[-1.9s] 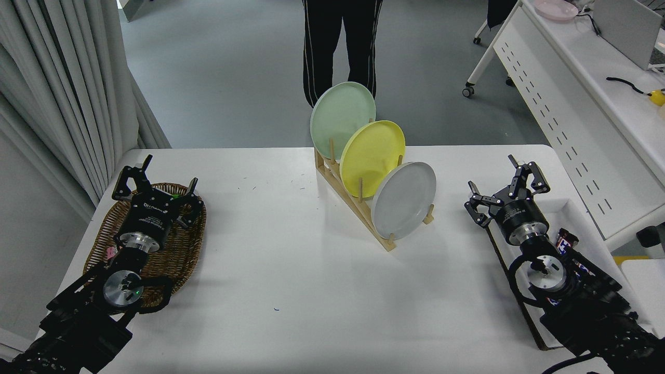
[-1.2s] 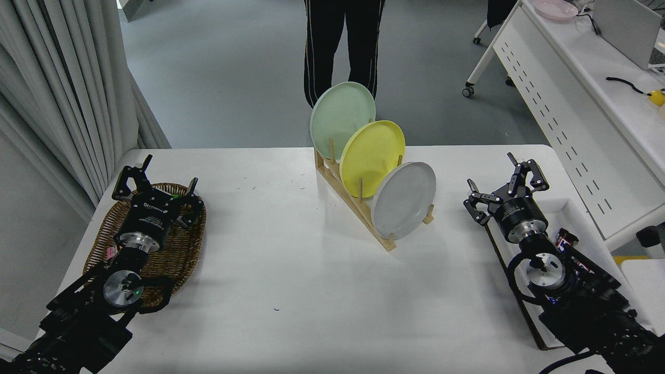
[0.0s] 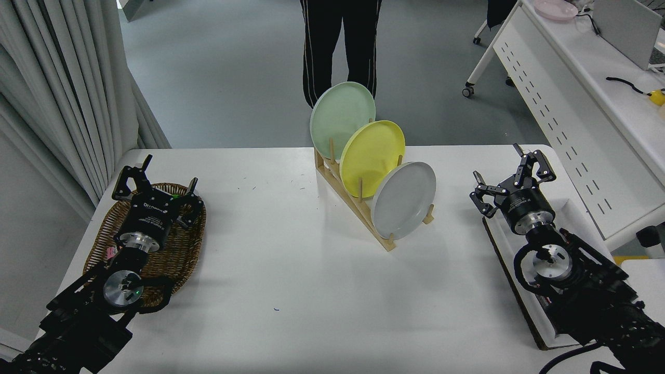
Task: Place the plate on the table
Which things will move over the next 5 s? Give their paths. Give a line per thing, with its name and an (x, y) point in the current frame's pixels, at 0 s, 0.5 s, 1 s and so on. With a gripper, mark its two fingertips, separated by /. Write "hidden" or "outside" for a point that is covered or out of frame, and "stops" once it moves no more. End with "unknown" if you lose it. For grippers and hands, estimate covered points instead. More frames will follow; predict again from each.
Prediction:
robot's right gripper: (519, 146)/(482, 171) (505, 128)/(475, 160) (495, 113)/(481, 152) (487, 112)/(487, 151) (469, 128)/(473, 169) (446, 136)/(451, 178) (433, 136)/(435, 178) (410, 140)/(413, 181) (406, 142)/(412, 182) (408, 137)/(413, 170) (402, 143)/(407, 172)

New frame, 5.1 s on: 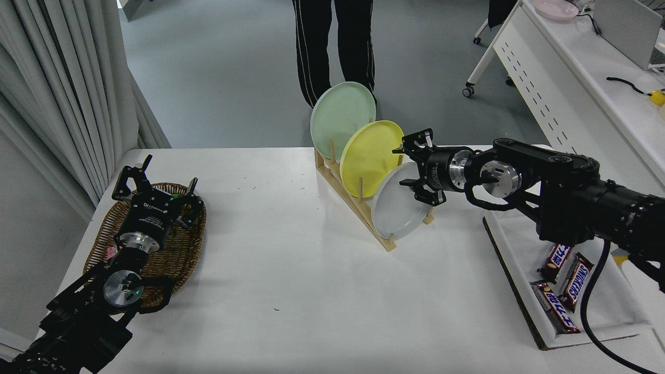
grey plate: (403, 201) (403, 201) (403, 201) (403, 201) (403, 201) (403, 201) (403, 201) (401, 201) (406, 185) (391, 162) (375, 151)
robot's right gripper: (399, 147)/(404, 173) (398, 152)/(401, 173) (399, 153)/(402, 169) (401, 154)/(402, 166) (402, 155)/(403, 164) (404, 156)/(405, 162) (405, 159)/(405, 162) (404, 159)/(404, 159) (408, 138)/(408, 138) (398, 110)/(398, 110) (386, 96)/(386, 96)

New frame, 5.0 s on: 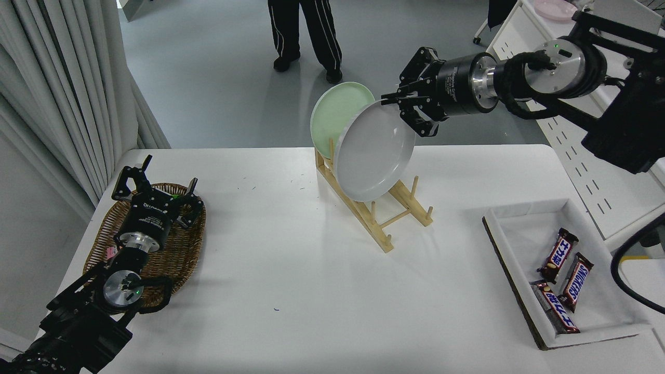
grey plate: (375, 151) (357, 156) (318, 207) (319, 275) (322, 296) (336, 311) (348, 317) (352, 316) (353, 317) (353, 315) (359, 316)
robot's right gripper: (387, 96)/(387, 96) (372, 98)/(372, 98) (342, 155)/(342, 155) (346, 229)/(346, 229) (354, 267)/(354, 267) (366, 274)/(366, 274) (378, 280)/(378, 280) (383, 280)/(383, 280) (383, 281)/(383, 281) (383, 280)/(383, 280) (389, 271)/(378, 288)

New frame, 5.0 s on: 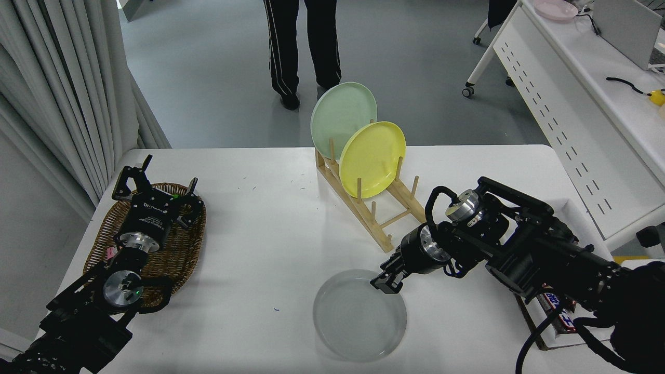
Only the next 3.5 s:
robot's right gripper: (390, 269)/(377, 289) (386, 255)/(367, 285) (339, 218)/(322, 254) (316, 123)/(297, 167) (385, 58)/(352, 97) (477, 83)/(435, 105) (496, 116)/(456, 140) (498, 143)/(460, 168)

